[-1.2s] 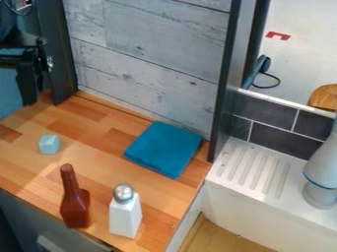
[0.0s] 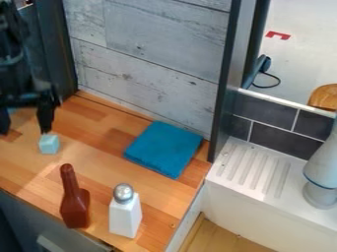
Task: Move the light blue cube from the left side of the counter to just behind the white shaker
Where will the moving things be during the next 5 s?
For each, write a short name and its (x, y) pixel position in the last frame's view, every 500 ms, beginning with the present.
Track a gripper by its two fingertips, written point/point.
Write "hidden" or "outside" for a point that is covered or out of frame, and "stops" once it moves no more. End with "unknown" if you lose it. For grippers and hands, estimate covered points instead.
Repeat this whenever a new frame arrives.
light blue cube: (49, 144) (49, 144) (49, 144) (49, 144) (49, 144) (49, 144) (48, 144) (36, 145) (22, 133) (45, 133) (87, 145)
black robot gripper: (3, 134)/(46, 133) (26, 139)/(63, 136) (43, 142)/(76, 139) (47, 141)/(79, 140) (41, 139)/(74, 140) (38, 140)/(70, 143) (28, 146)/(61, 149) (21, 149)/(45, 151) (10, 137)/(31, 139) (31, 137)/(54, 139) (73, 150)/(96, 154)

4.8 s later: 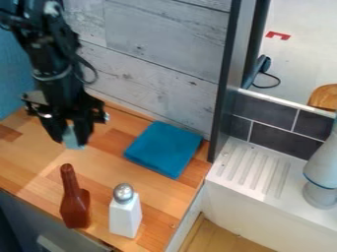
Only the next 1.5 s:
light blue cube: (73, 138) (104, 156) (116, 169) (128, 183)
black robot gripper: (58, 142)/(82, 145) (90, 160)/(113, 165) (103, 175)/(125, 179) (116, 190)/(138, 194)

